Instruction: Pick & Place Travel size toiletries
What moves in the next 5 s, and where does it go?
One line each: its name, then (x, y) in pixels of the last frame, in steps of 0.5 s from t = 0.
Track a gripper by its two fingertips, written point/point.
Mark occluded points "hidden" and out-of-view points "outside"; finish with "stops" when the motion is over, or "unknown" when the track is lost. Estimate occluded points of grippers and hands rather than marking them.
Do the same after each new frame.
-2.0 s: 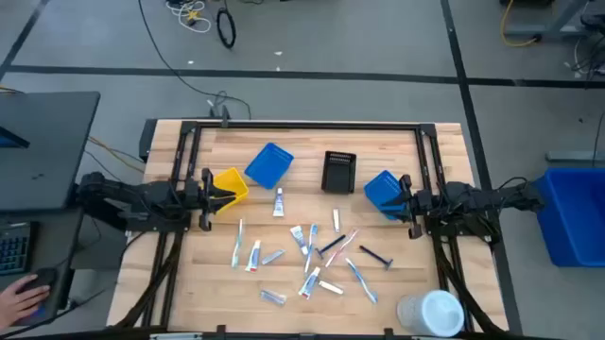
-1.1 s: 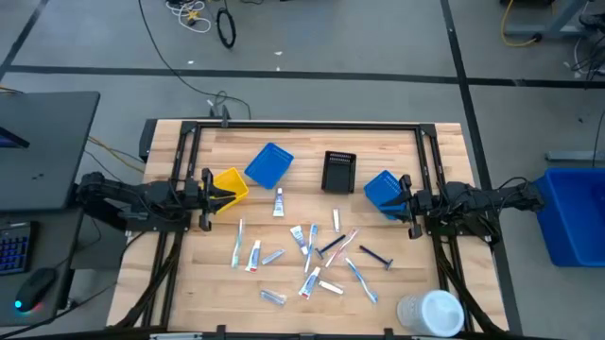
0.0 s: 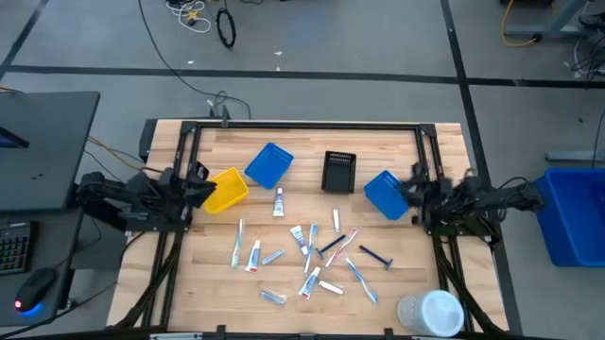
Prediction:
small clear bottle: (272, 257) (272, 257) (272, 257) (272, 257) (272, 257) (272, 257) (261, 251) hidden hidden hidden hidden
robot's left gripper: (217, 184)/(216, 187) (233, 182)/(232, 188) (259, 202)/(260, 208) (271, 231)/(273, 239) (273, 252)/(274, 260) (271, 255)/(271, 261) (275, 247)/(275, 250) (225, 190)/(227, 193) (222, 190)/(224, 191) (220, 187)/(225, 191) (256, 185)/(259, 191)
robot's right gripper: (396, 185)/(396, 179) (389, 176)/(389, 171) (334, 201)/(334, 195) (314, 205)/(315, 193) stops

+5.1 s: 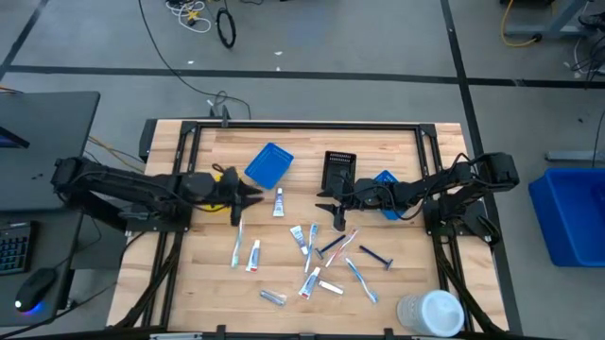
toothpaste tube: (253, 256) (253, 256) (255, 256) (256, 257) (255, 256) (250, 259) hidden (275, 174) (270, 168) (270, 172) (271, 174)
robot's left gripper: (263, 193)/(264, 199) (270, 218)/(270, 225) (266, 238)/(268, 246) (256, 236)/(260, 244) (251, 246)/(258, 251) (254, 248)/(260, 253) (271, 242)/(274, 245) (285, 172)/(288, 176) (270, 157)/(274, 160) (272, 157)/(277, 163) (278, 158)/(282, 163)
robot's right gripper: (316, 205)/(317, 196) (316, 205)/(317, 196) (317, 206)/(318, 197) (317, 207)/(319, 198) (317, 207)/(319, 198) (317, 206)/(318, 197) (316, 206)/(317, 197) (316, 206)/(317, 197) (316, 206)/(317, 197) (316, 190)/(319, 181) (315, 195)/(317, 180)

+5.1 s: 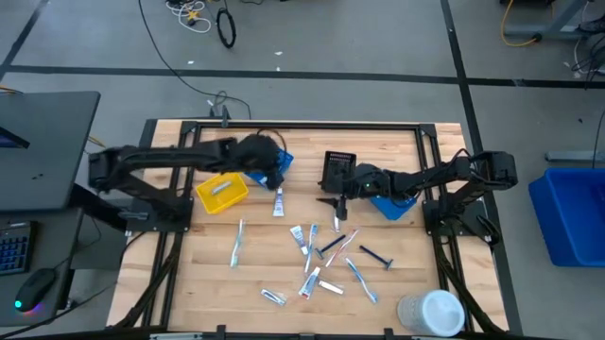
robot's left gripper: (280, 160)/(283, 165) (289, 197)/(290, 203) (284, 200)/(285, 204) (283, 201)/(285, 206) (283, 198)/(285, 203) (283, 198)/(285, 203) (283, 193)/(285, 197) (283, 192)/(285, 197) (283, 192)/(285, 197) (285, 190)/(287, 195) (292, 180)/(294, 185)
robot's right gripper: (317, 199)/(318, 184) (327, 234)/(321, 220) (329, 253)/(323, 241) (328, 251)/(324, 241) (326, 247)/(325, 243) (325, 231)/(325, 229) (338, 156)/(339, 155) (336, 163)/(337, 162) (332, 166)/(337, 161) (319, 158)/(325, 151) (307, 171)/(309, 162)

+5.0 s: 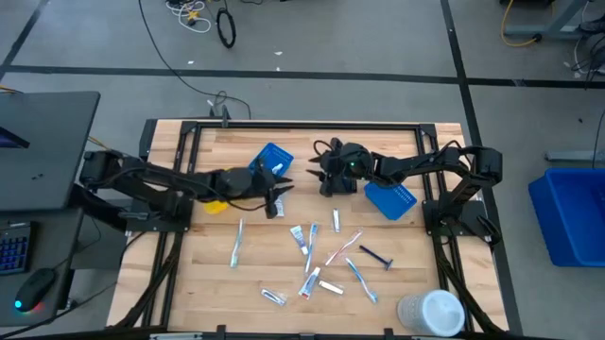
pink toothbrush: (344, 248) (344, 248) (344, 248) (344, 248) (344, 248) (344, 248) (344, 248) (344, 248) (344, 248) (342, 239) (358, 226)
robot's left gripper: (292, 180)/(294, 185) (286, 157)/(289, 161) (290, 163)/(292, 168) (290, 162)/(292, 167) (293, 166)/(294, 171) (295, 176)/(296, 181) (294, 173)/(295, 177) stops
robot's right gripper: (307, 171)/(309, 162) (305, 177)/(305, 167) (303, 197)/(302, 189) (313, 226)/(312, 216) (323, 255)/(321, 242) (328, 250)/(329, 237) (334, 236)/(336, 224) (349, 227)/(353, 215) (353, 243)/(352, 232) (354, 241)/(353, 236) (364, 233)/(364, 228)

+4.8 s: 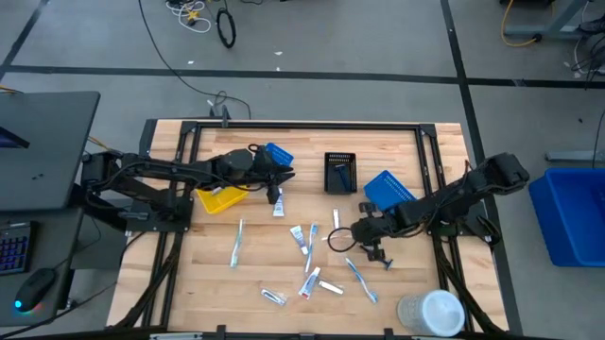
pink toothbrush: (346, 236) (381, 204) (397, 193) hidden hidden hidden hidden (388, 196) (388, 196) (388, 196) hidden
robot's left gripper: (293, 169)/(294, 174) (292, 170)/(294, 175) (292, 170)/(294, 175) (292, 171)/(294, 175) (292, 171)/(294, 175) (292, 172)/(294, 177) (295, 188)/(296, 193) (297, 202)/(297, 207) (295, 234)/(294, 239) (289, 272)/(288, 279) (277, 289)/(275, 301)
robot's right gripper: (358, 238)/(357, 233) (393, 211)/(396, 206) (407, 203)/(411, 199) (398, 204)/(402, 198) (380, 196)/(387, 185) (330, 217)/(330, 205) (339, 224)/(339, 214) (334, 229)/(333, 218) (331, 220)/(332, 210) (330, 214)/(330, 205) (328, 215)/(328, 205)

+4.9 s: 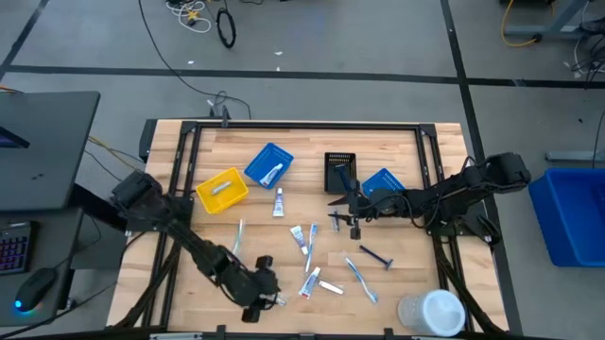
small clear bottle: (273, 297) (271, 297) (270, 291) hidden hidden hidden hidden hidden hidden hidden (227, 187)
robot's left gripper: (280, 292)/(277, 304) (268, 290)/(265, 301) (268, 288)/(267, 292) (258, 244)/(258, 248) (216, 200)/(219, 204) (215, 198)/(218, 201) (220, 188)/(226, 194) (261, 178)/(266, 182) (280, 192)/(286, 197) (276, 201)/(285, 205) (280, 203)/(284, 206)

